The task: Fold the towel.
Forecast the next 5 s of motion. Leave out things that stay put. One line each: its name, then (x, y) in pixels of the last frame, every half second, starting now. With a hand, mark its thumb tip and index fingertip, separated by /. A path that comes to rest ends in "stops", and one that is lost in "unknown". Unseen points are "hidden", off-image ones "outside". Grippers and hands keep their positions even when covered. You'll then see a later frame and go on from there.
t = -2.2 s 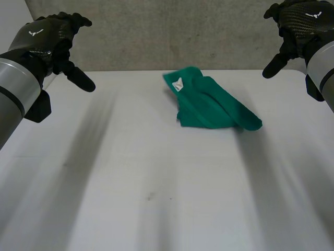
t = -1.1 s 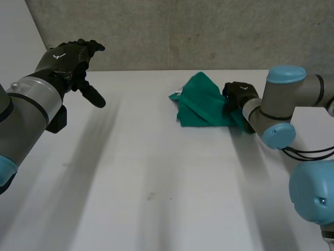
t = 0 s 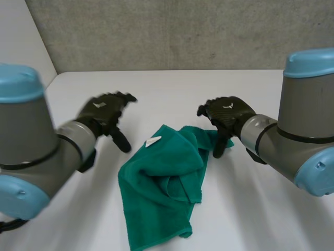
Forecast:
green towel: (164, 180) (164, 126) (163, 72) (162, 18) (163, 68) (164, 118) (163, 141) (158, 125) (154, 110) (128, 89) (110, 93)
left robot hand: (127, 150)/(135, 99) (118, 108)/(124, 71) (109, 66)/(113, 42) (99, 24)/(102, 13) (100, 91)/(105, 68) (100, 158)/(108, 123) (99, 167)/(109, 132) (95, 90)/(105, 71) (91, 13)/(102, 10) outside outside
right robot hand: (217, 155)/(199, 114) (234, 108)/(221, 77) (252, 60)/(244, 40) (270, 13)/(266, 3) (267, 73)/(256, 48) (264, 133)/(245, 94) (251, 175)/(228, 127) (221, 189)/(201, 140) (191, 203)/(174, 153) (205, 172)/(200, 155) (206, 176)/(197, 147)

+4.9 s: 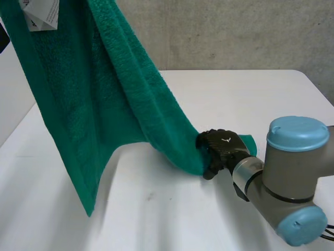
green towel: (107, 92) (123, 97) (151, 131) (201, 163) (201, 160) (198, 144) (194, 124) (192, 125) (191, 130) (191, 134) (192, 136)
left robot hand: outside outside (57, 31)/(58, 20) (107, 128)/(110, 119) (106, 125)/(105, 117) (89, 102)/(89, 93) (69, 75)/(69, 64) (72, 89)/(73, 79) (82, 114)/(84, 105) (87, 129)/(90, 121) (88, 130)/(91, 121)
right robot hand: (207, 176)/(198, 145) (201, 175)/(193, 154) (277, 133)/(261, 115) (262, 135)/(245, 123) (252, 138)/(239, 104) (278, 116)/(266, 86) (313, 87)/(303, 69) (297, 107)/(286, 92) (269, 140)/(256, 125) (252, 163)/(241, 144) (251, 170)/(247, 143)

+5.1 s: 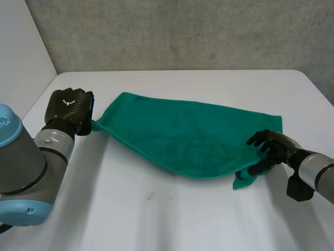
green towel: (192, 136) (196, 125) (196, 140) (186, 72) (178, 100) (179, 143) (184, 142) (187, 141) stops
left robot hand: (88, 130)/(91, 121) (79, 133)/(82, 123) (81, 146)/(86, 136) (76, 84)/(78, 74) (71, 133)/(77, 119) (82, 162)/(91, 145) (97, 134)/(105, 116) (106, 123)/(113, 95) (105, 137)/(111, 87) (105, 143)/(111, 95) (105, 146)/(111, 97)
right robot hand: (251, 172)/(248, 143) (290, 129)/(282, 114) (300, 145)/(283, 130) (292, 74)/(281, 56) (285, 126)/(269, 109) (271, 158)/(254, 142) (257, 133)/(245, 116) (257, 128)/(246, 106) (277, 153)/(262, 120) (301, 152)/(294, 139) (309, 155)/(299, 135)

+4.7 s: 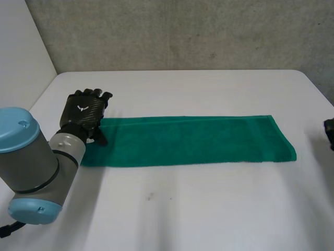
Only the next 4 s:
green towel: (187, 141) (187, 141) (188, 140) (237, 147) (198, 146) (194, 151) (183, 148) (173, 149) (169, 152)
left robot hand: (105, 144)/(111, 95) (105, 147)/(112, 98) (105, 147)/(112, 98) (104, 149)/(112, 99) (104, 148)/(111, 97) (106, 150)/(114, 99) (108, 144)/(116, 91) (124, 140)/(132, 88) (146, 140)/(154, 91)
right robot hand: (332, 148)/(327, 132) (293, 159)/(281, 136) (290, 151)/(285, 140) (333, 137)/(330, 126) (156, 154)/(141, 140) (229, 153)/(211, 114) (202, 147)/(186, 122) (186, 144)/(170, 117) (185, 144)/(171, 103)

